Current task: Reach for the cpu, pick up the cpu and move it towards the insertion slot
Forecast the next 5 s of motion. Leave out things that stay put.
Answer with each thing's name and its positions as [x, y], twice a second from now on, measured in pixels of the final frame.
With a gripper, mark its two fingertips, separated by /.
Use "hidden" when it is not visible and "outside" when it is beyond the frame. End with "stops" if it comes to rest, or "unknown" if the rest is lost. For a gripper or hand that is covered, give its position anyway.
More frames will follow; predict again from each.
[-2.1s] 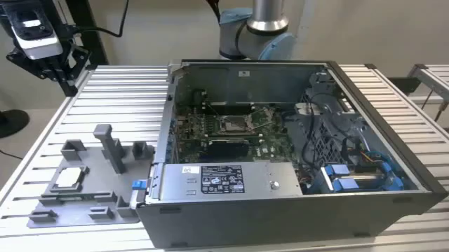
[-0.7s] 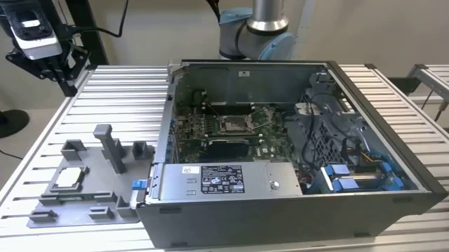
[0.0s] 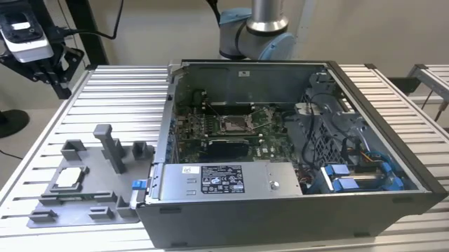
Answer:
gripper: [66, 94]/[66, 94] [61, 97]/[61, 97] [57, 101]/[57, 101] [53, 104]/[53, 104] [49, 107]/[49, 107] [46, 110]/[46, 110] [43, 110]/[43, 110] [43, 111]/[43, 111] [43, 111]/[43, 111] [57, 107]/[24, 108] [66, 105]/[13, 106]

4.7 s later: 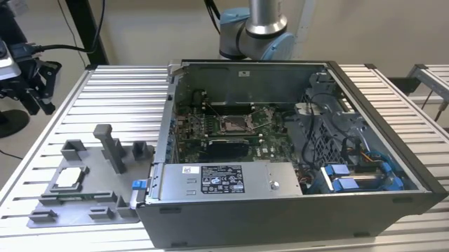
gripper: [66, 105]/[13, 106] [66, 105]/[13, 106] [66, 105]/[13, 106] [67, 107]/[14, 107] [67, 108]/[15, 109] [68, 111]/[16, 111] [69, 113]/[18, 114] [70, 114]/[19, 115] [71, 116]/[20, 117] [71, 118]/[21, 119] [72, 120]/[22, 121]

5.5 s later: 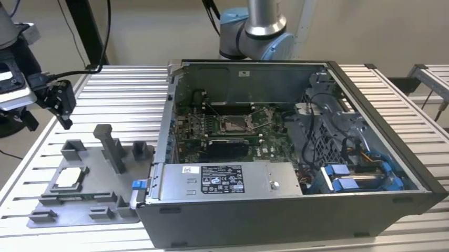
gripper: [73, 122]/[24, 123] [74, 124]/[25, 125] [74, 125]/[26, 127] [75, 126]/[27, 128] [75, 127]/[27, 128] [75, 127]/[27, 129] [76, 128]/[28, 130] [76, 130]/[29, 131] [76, 132]/[29, 133] [76, 134]/[29, 136] [76, 136]/[29, 138]

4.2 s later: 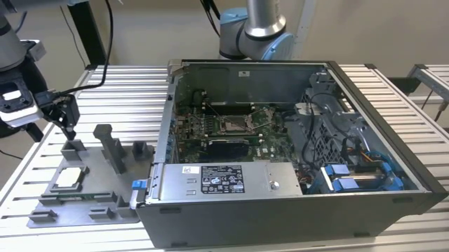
gripper: [76, 133]/[29, 134] [76, 135]/[29, 137] [77, 137]/[29, 139] [77, 139]/[30, 140] [78, 140]/[31, 142] [78, 142]/[32, 143] [79, 143]/[33, 144] stops

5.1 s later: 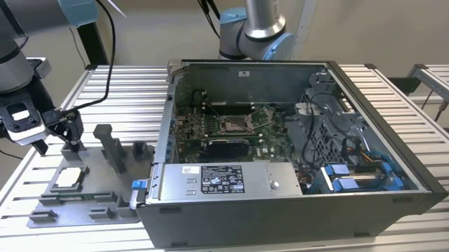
gripper: [79, 145]/[34, 147] [80, 146]/[34, 148] [80, 147]/[35, 149] [80, 148]/[35, 150] [81, 149]/[36, 150] [81, 149]/[36, 151] [81, 149]/[36, 151] [81, 149]/[36, 151] [81, 151]/[36, 153] [81, 153]/[36, 155] [81, 155]/[36, 157]

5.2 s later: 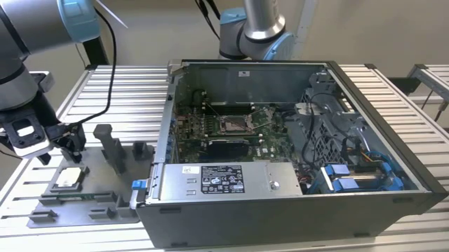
gripper: [81, 156]/[36, 158] [82, 157]/[37, 158] [82, 158]/[38, 160] [83, 159]/[39, 161] [84, 160]/[40, 162] [84, 162]/[41, 164] [84, 164]/[41, 166] [85, 166]/[42, 168] [85, 168]/[43, 170] stops

